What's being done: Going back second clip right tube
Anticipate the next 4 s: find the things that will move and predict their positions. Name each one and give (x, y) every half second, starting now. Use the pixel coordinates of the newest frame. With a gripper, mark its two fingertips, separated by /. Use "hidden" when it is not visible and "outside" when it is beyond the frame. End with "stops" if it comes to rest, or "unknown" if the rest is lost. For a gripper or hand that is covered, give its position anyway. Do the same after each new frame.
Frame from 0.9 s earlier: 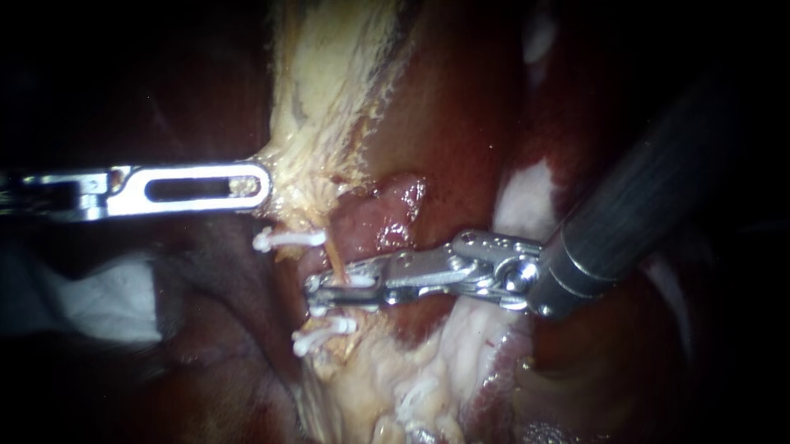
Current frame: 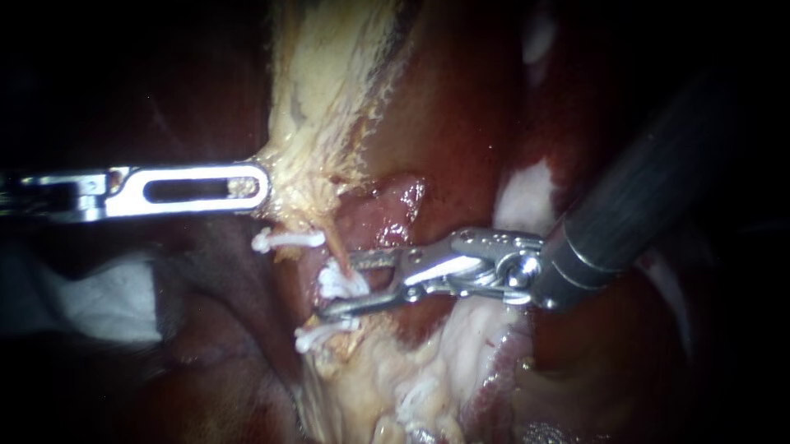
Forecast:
white surgical clip: (344, 279) (351, 280) (346, 282) (342, 280) (341, 279) (342, 281) (341, 280) (351, 279) (364, 279)
yellowish gallbladder: (332, 99) (331, 99) (331, 99) (331, 99) (331, 99) (328, 99) (328, 99) (337, 100) (348, 101)
left gripper: (269, 186)/(265, 181) (268, 187)/(265, 182) (268, 187)/(264, 183) (268, 189)/(264, 184) (268, 189)/(264, 184) (264, 187)/(260, 183) (265, 187)/(261, 183) (284, 193)/(280, 188) (309, 200)/(305, 195)
right gripper: (333, 260)/(323, 312) (341, 260)/(330, 317) (334, 260)/(321, 319) (323, 263)/(310, 323) (328, 255)/(317, 314) (355, 255)/(349, 319) (437, 241)/(438, 314) (478, 231)/(482, 308) (489, 226)/(494, 302)

